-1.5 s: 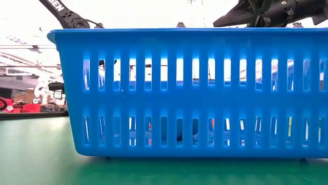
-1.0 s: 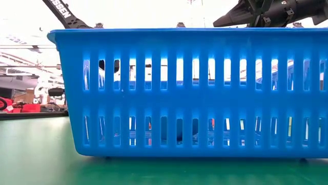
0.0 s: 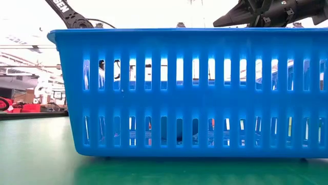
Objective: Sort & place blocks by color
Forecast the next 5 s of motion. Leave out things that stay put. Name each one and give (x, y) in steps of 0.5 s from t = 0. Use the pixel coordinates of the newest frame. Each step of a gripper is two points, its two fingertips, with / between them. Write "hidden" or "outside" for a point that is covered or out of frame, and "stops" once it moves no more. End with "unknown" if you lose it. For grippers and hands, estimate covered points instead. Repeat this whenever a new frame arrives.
left gripper: (95, 105)/(104, 105) (121, 82)/(125, 83) (148, 59)/(147, 61) (168, 42)/(163, 44) (165, 47)/(157, 50) (159, 55)/(143, 60) (158, 63)/(145, 66) (158, 70)/(147, 71) (161, 75)/(151, 77) (166, 83)/(156, 86) (165, 99)/(152, 101)

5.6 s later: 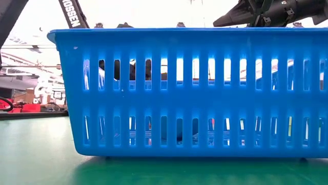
left gripper: (159, 114)/(145, 116) (156, 118)/(142, 119) (154, 121)/(141, 122) (153, 121)/(142, 122) (150, 121)/(140, 122) (143, 119)/(134, 120) (153, 111)/(144, 112) (165, 99)/(157, 101) (168, 89)/(160, 91) (170, 79)/(163, 82) (172, 72)/(165, 75)
right gripper: (213, 23)/(214, 26) (213, 23)/(214, 26) (213, 23)/(214, 26) (213, 23)/(214, 26) (213, 23)/(214, 26) (213, 23)/(214, 26) (213, 23)/(214, 26) (213, 23)/(214, 27) (212, 21)/(216, 30) (212, 20)/(217, 34) (214, 14)/(218, 29)

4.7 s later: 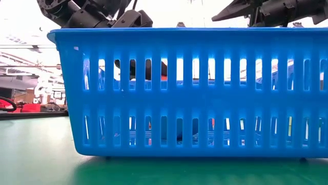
yellow block: (289, 124) (289, 124) (289, 124) (289, 124) (289, 124) (289, 124) (284, 117) (257, 83) (231, 50) (210, 23) hidden
left gripper: (171, 75)/(164, 78) (173, 70)/(166, 73) (174, 66)/(168, 68) (187, 35)/(182, 37) (184, 35)/(179, 37) (181, 36)/(176, 38) (179, 36)/(174, 38) (182, 30)/(178, 33) (184, 24)/(181, 27) (187, 18)/(184, 21) (191, 12)/(188, 15)
right gripper: (212, 20)/(218, 35) (216, 10)/(218, 26) (220, 0)/(218, 16) outside (221, 17)/(220, 32) (252, 82)/(268, 88) (262, 95)/(279, 98) (241, 67)/(253, 74) (221, 39)/(227, 50) (203, 15)/(205, 30) (200, 10)/(197, 27)

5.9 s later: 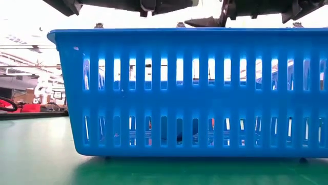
right gripper: (194, 0)/(184, 22) (217, 31)/(217, 45) (240, 62)/(250, 69) (259, 89)/(277, 89) (259, 95)/(277, 95) (254, 109)/(274, 110) (249, 119)/(270, 120) (245, 121)/(264, 122) (241, 117)/(258, 119) (238, 114)/(252, 115) (234, 111)/(247, 113)

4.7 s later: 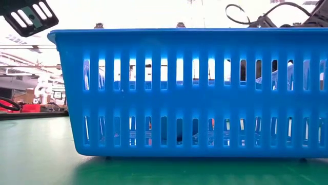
right gripper: (237, 112)/(250, 114) (231, 108)/(243, 111) (218, 92)/(229, 95) (202, 61)/(213, 63) (202, 62)/(212, 65) (202, 63)/(212, 67) (223, 92)/(240, 93) (221, 109)/(240, 110) (219, 117)/(237, 118) (218, 121)/(236, 123) (218, 124)/(234, 125)

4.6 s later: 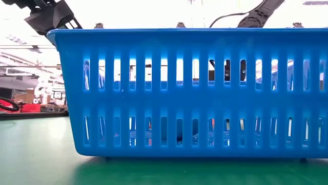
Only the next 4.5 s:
blue block: hidden hidden hidden hidden hidden (194, 24) (187, 9) (211, 69) (236, 131) (236, 131)
left gripper: outside outside outside outside outside outside (109, 0)/(118, 20) (114, 1)/(121, 21) (119, 3)/(125, 23) (121, 5)/(126, 24)
right gripper: (218, 122)/(236, 123) (218, 124)/(234, 125) (218, 125)/(232, 126) (218, 124)/(232, 125) (208, 83)/(218, 89) (192, 16)/(195, 31) (186, 2)/(189, 21) (196, 0)/(193, 23) (205, 0)/(193, 23) (223, 2)/(216, 20)

